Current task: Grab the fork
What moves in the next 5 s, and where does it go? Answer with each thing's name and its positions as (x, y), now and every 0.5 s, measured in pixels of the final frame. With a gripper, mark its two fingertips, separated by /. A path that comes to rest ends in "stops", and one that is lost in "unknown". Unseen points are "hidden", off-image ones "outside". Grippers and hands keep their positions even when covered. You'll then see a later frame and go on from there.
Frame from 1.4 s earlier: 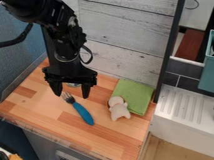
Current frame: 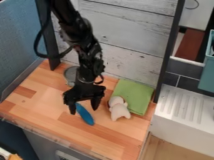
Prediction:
blue-handled fork: (78, 109) (78, 109) (79, 109) (78, 107) (79, 106) (98, 110) (123, 122) (141, 128) (142, 123) (132, 119) (119, 117)
white plush toy: (119, 109) (119, 109) (119, 109) (119, 109) (119, 109) (119, 109) (119, 109) (119, 109) (119, 109) (114, 107) (106, 103)
black robot gripper: (73, 114)/(95, 110) (74, 118)/(92, 113) (77, 119)/(90, 115) (76, 118)/(87, 114) (76, 117)/(89, 113) (95, 123)/(109, 118) (121, 136)/(136, 132) (138, 143)/(155, 140) (139, 138)/(155, 135) (130, 134)/(145, 130) (117, 131)/(131, 127)

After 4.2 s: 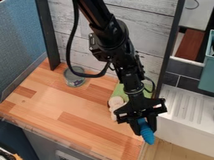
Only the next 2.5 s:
blue-handled fork: (140, 121) (127, 118) (113, 116) (102, 113) (98, 104) (99, 96)
white plush toy: (119, 109) (111, 105) (103, 102) (97, 99) hidden hidden
black robot gripper: (138, 135)/(153, 132) (125, 133)/(139, 129) (112, 130)/(125, 126) (100, 126)/(113, 122) (97, 117)/(110, 112) (99, 108)/(111, 103)

